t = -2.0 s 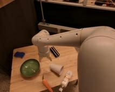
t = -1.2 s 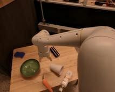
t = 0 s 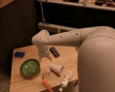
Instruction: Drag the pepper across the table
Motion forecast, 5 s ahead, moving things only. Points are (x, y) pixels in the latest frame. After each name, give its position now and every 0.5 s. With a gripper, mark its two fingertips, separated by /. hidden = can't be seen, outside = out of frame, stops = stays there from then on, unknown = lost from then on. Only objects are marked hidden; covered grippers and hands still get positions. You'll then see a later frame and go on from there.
robot's right gripper: (40, 61)/(51, 59) (40, 61)/(51, 59) (40, 61)/(51, 59) (40, 61)/(51, 59) (40, 62)/(51, 60) (39, 64)/(51, 62) (40, 65)/(51, 64) (39, 68)/(51, 66) (41, 71)/(52, 70) (40, 74)/(51, 71) (40, 75)/(51, 73)

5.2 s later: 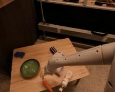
robot's right gripper: (40, 76)/(51, 73) (40, 77)/(51, 75) (39, 79)/(50, 77) (39, 81)/(50, 78) (38, 83)/(48, 80) (37, 85)/(48, 81) (38, 85)/(49, 82) (38, 84)/(49, 81) (38, 84)/(49, 81) (39, 84)/(49, 81) (41, 83)/(47, 82)

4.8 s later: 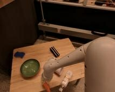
robot's right gripper: (41, 84)/(47, 82) (40, 84)/(48, 82) (38, 85)/(48, 81) (38, 81)/(49, 78) (38, 81)/(49, 79) (40, 83)/(47, 81) (40, 83)/(48, 82) (40, 83)/(47, 82) (39, 84)/(47, 82) (39, 83)/(47, 81) (40, 81)/(47, 80)

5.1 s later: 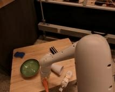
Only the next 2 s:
orange pepper: (45, 84) (46, 82) (46, 80) stops
robot's right gripper: (40, 81)/(47, 79) (41, 76)/(48, 75) (41, 72)/(48, 71) (38, 73)/(51, 71) (37, 78)/(50, 76)

